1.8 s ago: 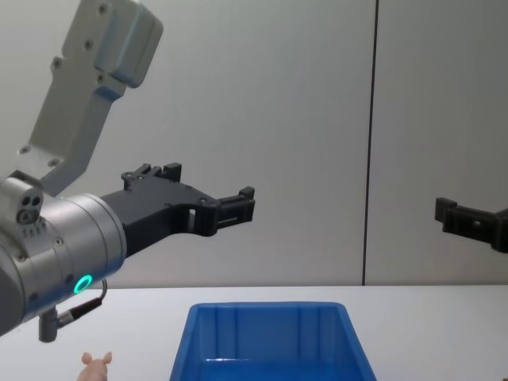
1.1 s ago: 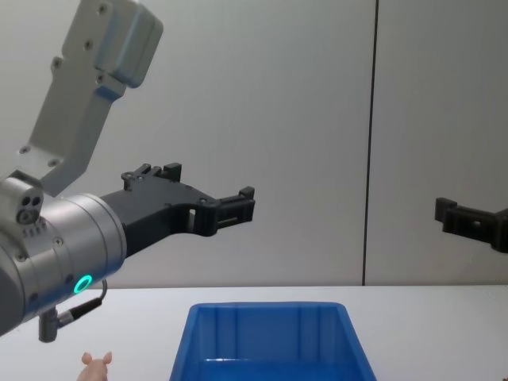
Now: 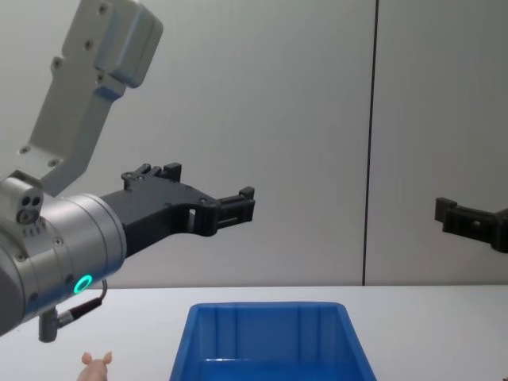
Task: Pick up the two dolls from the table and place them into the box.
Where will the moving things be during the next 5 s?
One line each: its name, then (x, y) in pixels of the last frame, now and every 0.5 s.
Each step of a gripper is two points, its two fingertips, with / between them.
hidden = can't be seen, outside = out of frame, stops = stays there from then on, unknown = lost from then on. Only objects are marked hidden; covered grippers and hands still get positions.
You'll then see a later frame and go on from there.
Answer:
brown toy lion: (506, 379) (506, 379) (506, 379) (506, 379) (506, 379) (506, 379) (506, 379) (506, 377) (505, 376) (504, 374) (503, 359)
right gripper: (439, 210)/(506, 194) (482, 225)/(506, 209) outside outside outside outside outside outside outside outside (502, 354)/(506, 337)

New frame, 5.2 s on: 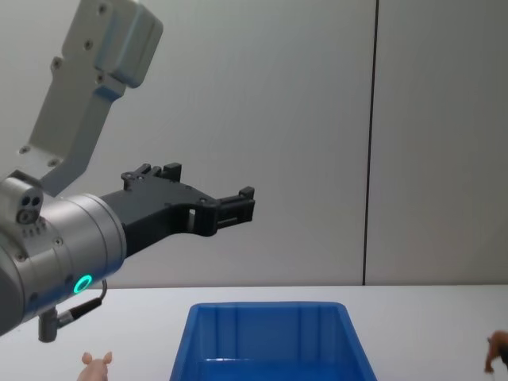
brown toy lion: (503, 352) (487, 282) (433, 241) (355, 264) hidden hidden hidden hidden hidden hidden hidden
right gripper: (502, 354)/(506, 337) (474, 279)/(498, 261) (419, 233)/(447, 216) (338, 249)/(366, 233) (270, 277)/(313, 255) (272, 273)/(327, 245) (366, 244)/(418, 219) (443, 275)/(489, 250) (480, 324)/(506, 298) (463, 363)/(505, 339) (437, 379)/(488, 370)

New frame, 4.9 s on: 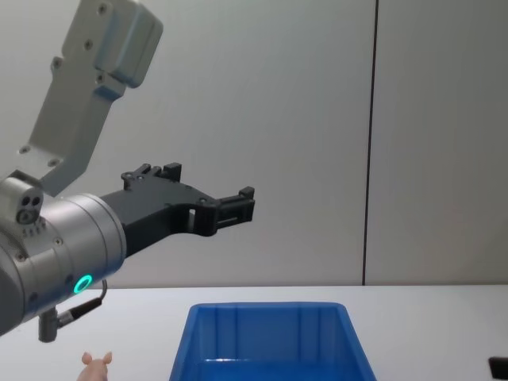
blue toy figure: hidden hidden hidden hidden hidden hidden (398, 241) (350, 266) (314, 336) (302, 352) (289, 368)
right gripper: (441, 379)/(492, 368) (421, 379)/(469, 377) (408, 379)/(455, 379) (407, 379)/(445, 379) (411, 368)/(437, 367) (393, 301)/(421, 297) (375, 234)/(405, 226) (326, 260)/(357, 251) (283, 333)/(328, 314) (285, 295)/(330, 276) (287, 258)/(332, 239)

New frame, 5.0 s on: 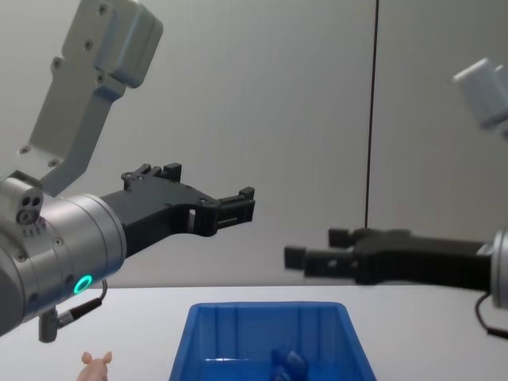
pink toy pig: (94, 373) (94, 373) (94, 373) (94, 373) (94, 373) (94, 373) (94, 373) (93, 374) (88, 374) (80, 351) (99, 279)
left gripper: (249, 202)/(175, 176) (249, 202)/(175, 176) (232, 212)/(158, 186) (183, 250)/(110, 227) (125, 318)/(48, 302) (119, 364)/(46, 355) (116, 378)/(51, 377) (111, 379)/(61, 379) (101, 379)/(75, 379) (96, 375)/(75, 369) (118, 301)/(94, 296)
right gripper: (287, 258)/(332, 239) (354, 240)/(403, 233) (424, 253)/(477, 253) (472, 278)/(506, 278) (489, 288)/(506, 289) (493, 291)/(506, 291) stops

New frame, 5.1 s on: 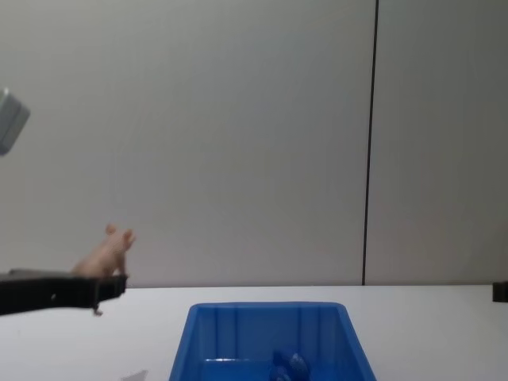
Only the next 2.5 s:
pink toy pig: (103, 264) (166, 233) (239, 252) (285, 343) (303, 379) (303, 379)
left gripper: (122, 286)/(98, 282) (185, 252)/(164, 250) (255, 271)/(237, 268) (292, 284)/(246, 275) (297, 268)/(241, 260) (268, 224)/(210, 216)

